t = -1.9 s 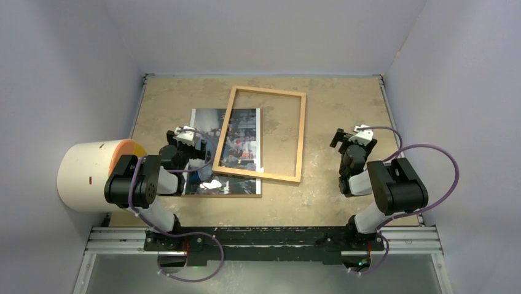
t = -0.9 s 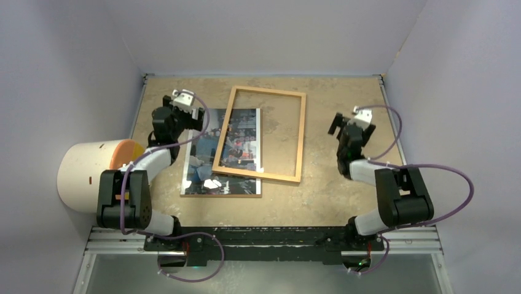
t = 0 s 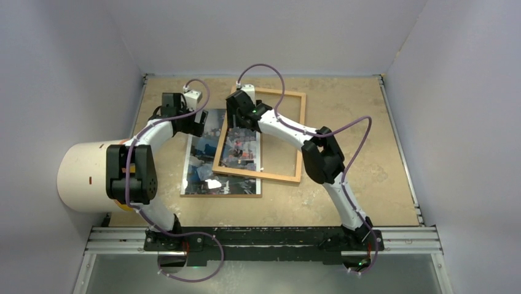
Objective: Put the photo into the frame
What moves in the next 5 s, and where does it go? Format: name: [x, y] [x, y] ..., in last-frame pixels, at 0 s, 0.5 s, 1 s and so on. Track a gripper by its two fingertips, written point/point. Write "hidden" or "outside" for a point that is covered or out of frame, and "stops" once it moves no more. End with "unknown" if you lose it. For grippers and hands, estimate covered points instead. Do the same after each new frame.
wooden picture frame: [263, 132] [263, 132] [273, 133] [277, 133] [277, 133] [276, 133] [274, 129] [271, 117] [281, 104] [268, 109] [253, 116]
robot's left gripper: [182, 124]/[203, 130] [197, 123]/[216, 133] [208, 122]/[226, 135] [204, 118]/[223, 130] [181, 122]/[202, 131] [180, 127]/[200, 136] [180, 126]/[200, 137] [180, 126]/[200, 136] [181, 121]/[201, 131] [182, 114]/[204, 122] [178, 111]/[200, 117]
robot's right gripper: [235, 121]/[255, 120] [247, 124]/[267, 124] [274, 128]/[294, 133] [265, 130]/[283, 133] [229, 132]/[246, 132] [235, 136]/[245, 135] [237, 136]/[240, 136] [232, 121]/[237, 121] [252, 85]/[256, 87] [238, 90]/[240, 93] [233, 90]/[234, 93]

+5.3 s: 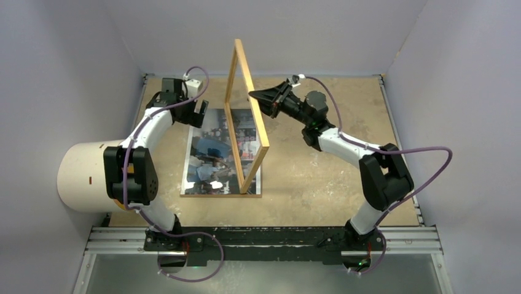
wooden picture frame: [243, 120] [260, 131] [266, 138] [268, 143] [269, 146] [269, 146] [272, 146] [291, 148] [299, 149] stops
robot's left gripper: [180, 116]/[202, 123] [197, 123]/[215, 137] [197, 122]/[213, 137] [196, 120]/[212, 136] [196, 121]/[212, 136] [195, 122]/[211, 138] [193, 122]/[209, 138] [192, 120]/[207, 137] [192, 121]/[208, 137] [185, 122]/[203, 136] [169, 115]/[188, 128]
robot's right gripper: [250, 94]/[249, 98] [286, 111]/[286, 122] [292, 132]/[295, 143] [298, 144]/[307, 155] [313, 142]/[327, 151] [296, 138]/[296, 138] [308, 142]/[308, 142] [329, 145]/[329, 145] [328, 133]/[336, 135] [256, 127]/[259, 128] [254, 140]/[255, 140]

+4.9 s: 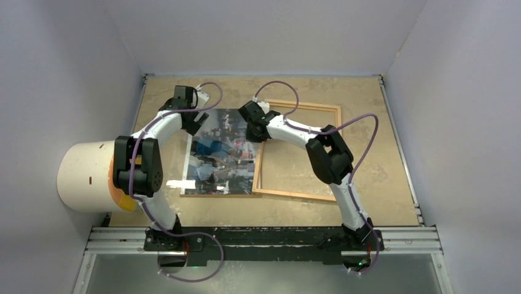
wooden picture frame: [300, 149] [314, 151] [319, 152] stops
robot's left gripper: [170, 116]/[190, 129] [158, 109]/[176, 121] [158, 112]/[175, 125] [163, 115]/[181, 126] [171, 117]/[189, 127] [174, 119]/[192, 129] [164, 111]/[183, 120] [173, 110]/[192, 118] [181, 112]/[200, 120] stops
robot's right gripper: [253, 139]/[254, 139] [272, 141]/[272, 141] [261, 139]/[274, 142] [257, 133]/[270, 138] [255, 134]/[266, 139] [261, 131]/[272, 137] [263, 120]/[274, 126] [261, 118]/[271, 125] [262, 116]/[271, 124] [263, 117]/[271, 123] [259, 111]/[267, 116]

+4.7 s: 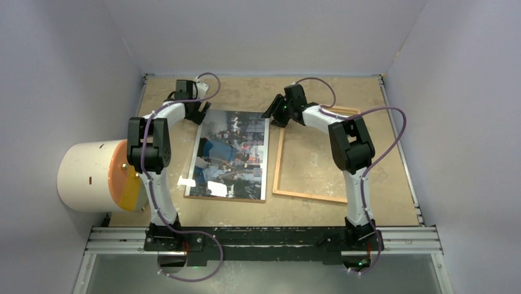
wooden picture frame: [319, 152] [319, 152] [319, 152] [319, 152] [319, 152] [319, 152] [319, 152] [319, 152] [317, 152] [305, 153] [300, 155]
photo on backing board: [230, 154] [230, 154] [230, 154] [230, 154] [230, 154] [230, 154] [226, 152] [217, 152] [216, 152] [215, 153] [211, 153]
clear plastic sheet: [225, 153] [225, 151] [223, 150] [279, 134] [312, 129] [341, 127] [342, 127] [341, 127] [339, 127] [334, 126] [322, 118]
robot's left gripper: [181, 111]/[199, 120] [181, 111]/[199, 120] [180, 111]/[198, 121] [178, 107]/[196, 119] [237, 108]/[250, 127] [258, 130]/[270, 148] [257, 133]/[267, 153] [257, 127]/[266, 147] [273, 139]/[283, 156] [259, 145]/[270, 161] [249, 146]/[262, 162]
robot's right gripper: [262, 117]/[270, 123] [256, 112]/[264, 117] [252, 118]/[253, 118] [289, 107]/[289, 107] [365, 105]/[365, 105] [378, 100]/[378, 100] [378, 99]/[378, 99] [377, 97]/[377, 97] [376, 97]/[376, 97] [371, 94]/[371, 94] [349, 90]/[349, 90]

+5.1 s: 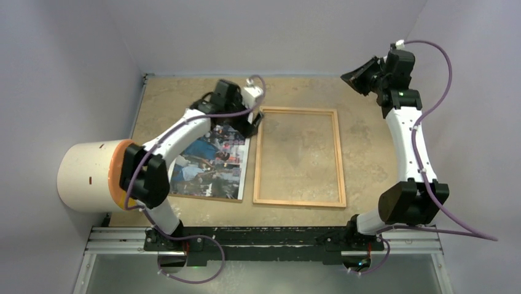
clear plastic sheet: [317, 115] [298, 107] [286, 125] [282, 155] [281, 161] [281, 161] [281, 161] [281, 161] [282, 160] [287, 158] [289, 154]
robot's left gripper: [241, 118]/[257, 132] [198, 90]/[221, 100] [193, 99]/[216, 109] [201, 123]/[220, 136] [212, 135]/[227, 151] [211, 134]/[226, 151] [211, 135]/[226, 151] [211, 137]/[226, 154] [211, 137]/[226, 154] [212, 138]/[226, 154] [213, 131]/[227, 149]
robot's right gripper: [342, 76]/[342, 76] [309, 66]/[309, 66] [299, 98]/[299, 98] [306, 127]/[308, 129] [308, 130]/[323, 143] [304, 164]/[320, 176] [290, 169]/[302, 182] [290, 163]/[297, 175] [292, 156]/[292, 156] [295, 153]/[295, 153] [316, 148]/[316, 148]

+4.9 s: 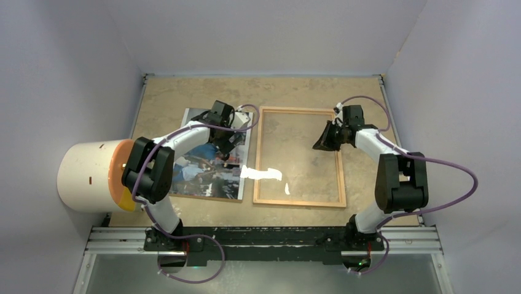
wooden picture frame: [299, 155] [299, 155] [299, 155] [299, 155] [299, 155] [299, 155] [297, 157] [291, 159] [276, 155] [260, 151] [260, 151]
clear plastic sheet: [288, 154] [297, 153] [299, 152] [297, 151] [304, 145] [320, 134] [324, 129] [325, 126] [314, 125] [300, 123] [265, 115]
robot's left gripper: [213, 132]/[227, 149] [216, 126]/[230, 144] [220, 127]/[234, 145] [224, 128]/[238, 146] [245, 138]/[258, 153] [252, 140]/[267, 153] [256, 145]/[263, 152] [258, 134]/[260, 136] [237, 129]/[239, 130] [219, 137]/[225, 138] [195, 106]/[218, 111]
robot's right gripper: [314, 147]/[314, 147] [320, 143]/[320, 143] [321, 139]/[321, 139] [321, 141]/[321, 141] [320, 136]/[320, 136] [340, 124]/[340, 124] [347, 113]/[347, 113] [348, 108]/[348, 108] [344, 102]/[344, 102] [325, 99]/[325, 99] [286, 86]/[286, 86]

